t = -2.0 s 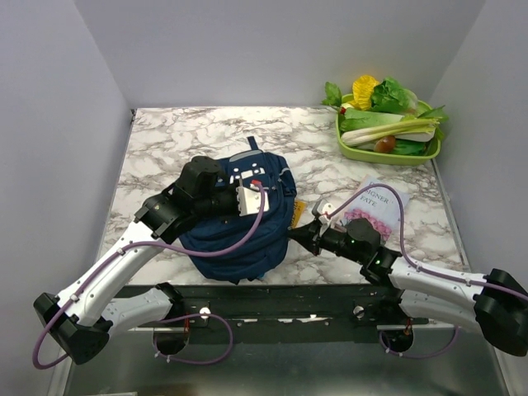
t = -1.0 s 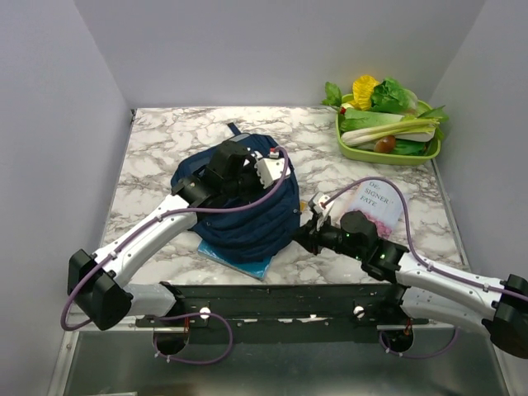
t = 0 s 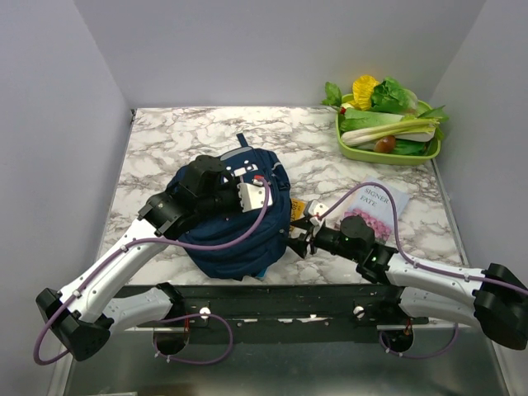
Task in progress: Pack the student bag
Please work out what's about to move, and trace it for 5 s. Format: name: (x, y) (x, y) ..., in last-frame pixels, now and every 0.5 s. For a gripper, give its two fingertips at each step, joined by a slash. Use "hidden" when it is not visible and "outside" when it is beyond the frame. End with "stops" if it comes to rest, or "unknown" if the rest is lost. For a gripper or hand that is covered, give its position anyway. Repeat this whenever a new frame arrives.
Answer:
navy blue backpack: (233, 213) (233, 213) (233, 213) (236, 208) (242, 201) (248, 194) (252, 186) (254, 180) (256, 175) (259, 172) (257, 170)
robot's left gripper: (250, 198)/(250, 198) (250, 199)/(250, 199) (251, 199)/(251, 199) (261, 195)/(261, 195) (268, 182)/(268, 182) (280, 174)/(280, 174) (285, 156)/(285, 156) (277, 140)/(277, 140) (290, 144)/(290, 144) (292, 134)/(292, 134) (291, 133)/(291, 133)
robot's right gripper: (281, 239)/(289, 224) (279, 239)/(283, 229) (282, 238)/(282, 238) (279, 237)/(279, 237) (282, 237)/(282, 237) (272, 242)/(272, 242) (261, 234)/(261, 234) (279, 217)/(279, 217) (296, 206)/(296, 206) (289, 214)/(289, 214) (268, 220)/(268, 220)

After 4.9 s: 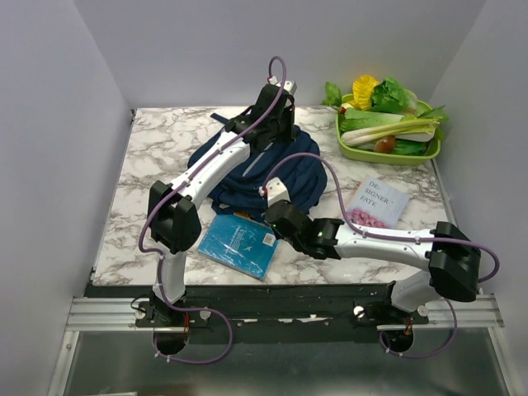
navy blue backpack: (258, 171) (251, 168) (243, 163) (229, 167) (216, 169) (214, 166) (212, 162) (212, 162) stops
teal blue book: (239, 245) (239, 245) (239, 245) (239, 245) (239, 245) (239, 245) (239, 245) (240, 244) (240, 243) (245, 249) (250, 254)
yellow illustrated paperback book: (272, 210) (272, 210) hidden (272, 210) (272, 210) (272, 210) (272, 210) (272, 206) (271, 203) (276, 202) (279, 201)
robot's left gripper: (291, 133)/(291, 133) (290, 136)/(290, 136) (276, 137)/(276, 137) (251, 135)/(251, 135) (234, 138)/(235, 139) (212, 126)/(226, 139) (207, 201)/(211, 209) (202, 229)/(205, 240) (203, 236)/(205, 247) (236, 220)/(236, 231) (246, 213)/(245, 227)
robot's right gripper: (272, 218)/(272, 218) (245, 218)/(245, 218) (245, 217)/(259, 206) (297, 193)/(318, 192) (276, 228)/(293, 225) (268, 234)/(284, 231) (269, 243)/(283, 241) (266, 237)/(283, 235) (260, 228)/(277, 224) (267, 245)/(280, 241) (277, 242)/(292, 238)

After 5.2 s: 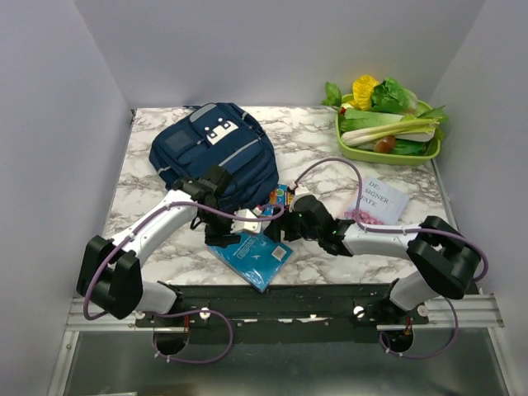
teal blue book: (251, 255) (252, 254) (254, 252) (257, 249) (262, 244) (264, 243) (273, 242) (288, 236) (294, 236) (290, 230) (284, 219)
yellow illustrated paperback book: (279, 201) (279, 201) (279, 201) (279, 200) (290, 191) stops
robot's left gripper: (230, 230)/(226, 247) (227, 245)/(221, 261) (233, 249)/(223, 263) (239, 251)/(230, 264) (243, 239)/(237, 253) (244, 232)/(241, 245) (243, 195)/(248, 219) (241, 157)/(255, 179) (249, 159)/(261, 180) (252, 166)/(252, 167) (244, 151)/(244, 151)
robot's right gripper: (265, 232)/(281, 228) (263, 242)/(278, 238) (261, 241)/(274, 238) (260, 236)/(272, 235) (270, 236)/(279, 236) (265, 252)/(269, 251) (275, 249)/(280, 247) (291, 242)/(296, 241) (298, 244)/(302, 244) (300, 246)/(305, 246) (298, 240)/(303, 240)

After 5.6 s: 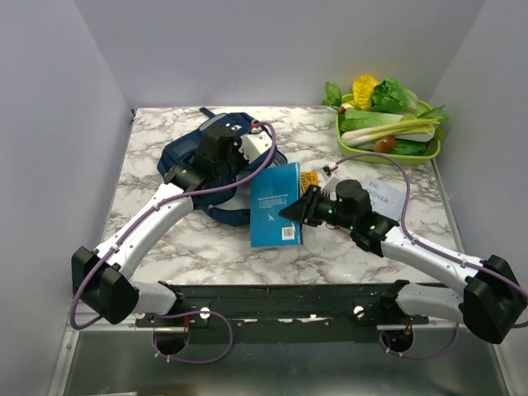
navy blue backpack: (219, 167) (220, 173) (232, 188) (234, 191) (234, 191) (235, 188) (236, 186) (245, 185) (231, 178) (221, 175) (221, 176)
teal blue book: (276, 205) (263, 212) (247, 193) (243, 192) (242, 195) (243, 191) (239, 186) (244, 184) hidden hidden hidden
yellow illustrated paperback book: (292, 190) (292, 190) (292, 190) (292, 190) (292, 190) (292, 190) (292, 190) (299, 191) (303, 192) stops
robot's left gripper: (238, 158)/(238, 158) (239, 165)/(239, 165) (242, 175)/(242, 175) (242, 178)/(242, 178) (241, 178)/(241, 178) (245, 171)/(245, 171) (246, 168)/(246, 168) (247, 165)/(247, 165) (224, 177)/(224, 177) (217, 177)/(217, 177) (217, 178)/(217, 178)
robot's right gripper: (280, 212)/(284, 213) (270, 221)/(274, 224) (248, 192)/(251, 196) (237, 190)/(250, 200) (254, 194)/(267, 195) (263, 198)/(268, 198) (254, 193)/(257, 193) (266, 188)/(286, 190) (300, 175)/(320, 179) (304, 169)/(326, 171) (302, 178)/(324, 178)

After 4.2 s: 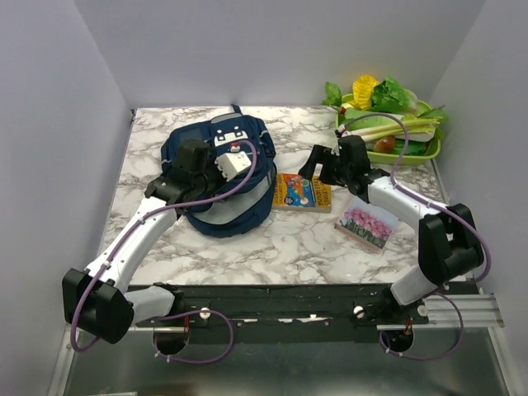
yellow illustrated paperback book: (303, 192) (303, 192) (302, 196) (301, 197) (301, 197) (301, 196) (303, 190) (306, 183) (293, 185) (279, 187) (267, 189)
robot's left gripper: (219, 178)/(219, 178) (217, 178)/(217, 178) (218, 178)/(218, 178) (218, 178)/(218, 178) (218, 178)/(218, 178) (218, 178)/(218, 178) (218, 178)/(218, 178) (222, 164)/(222, 164) (224, 161)/(224, 161) (226, 157)/(226, 157) (232, 158)/(232, 158)
robot's right gripper: (301, 172)/(322, 177) (304, 171)/(326, 172) (303, 183)/(325, 184) (309, 198)/(331, 206) (300, 210)/(321, 221) (303, 207)/(321, 219) (310, 210)/(313, 212) (319, 192)/(319, 193) (324, 185)/(325, 185) (304, 188)/(304, 188) (279, 182)/(280, 182)

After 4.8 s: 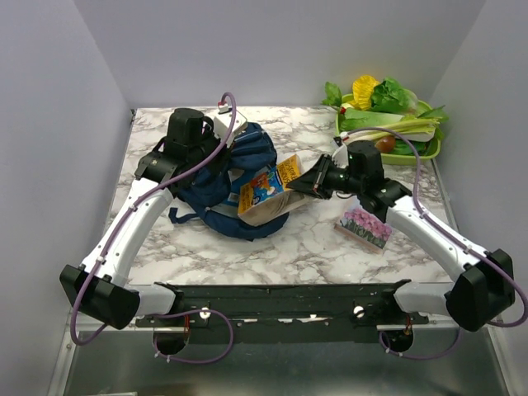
yellow illustrated paperback book: (271, 191) (259, 186) (247, 181) (239, 178) stops
Designer Fate book with pink flowers: (373, 213) (373, 213) (373, 213) (373, 213) (373, 213) (373, 213) (371, 211) (364, 207) (355, 205) (351, 203) (335, 194)
robot's right gripper: (289, 187)/(290, 187) (265, 180)/(265, 180) (239, 183)/(254, 193) (271, 177)/(294, 185) (361, 189)/(384, 206) (394, 204)/(408, 222) (384, 213)/(395, 227) (377, 216)/(379, 219) (374, 209)/(374, 209) (369, 203)/(369, 203) (357, 187)/(357, 187)

